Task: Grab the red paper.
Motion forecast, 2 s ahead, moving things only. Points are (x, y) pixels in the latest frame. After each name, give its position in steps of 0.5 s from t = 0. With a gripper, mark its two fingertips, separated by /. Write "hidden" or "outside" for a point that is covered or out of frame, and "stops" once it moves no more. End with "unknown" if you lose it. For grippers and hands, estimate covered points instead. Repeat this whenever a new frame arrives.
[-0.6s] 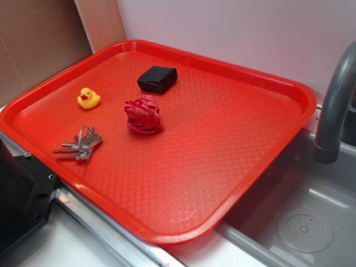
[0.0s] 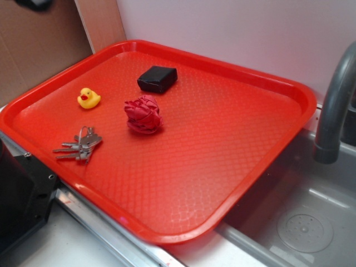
crumpled red paper: (144, 115) (144, 115) (145, 116) (108, 72) (86, 46)
robot's right gripper: outside/(48, 7) (111, 72)/(133, 92) (153, 109)/(170, 133) (146, 106)/(162, 126) (77, 25)/(102, 31)

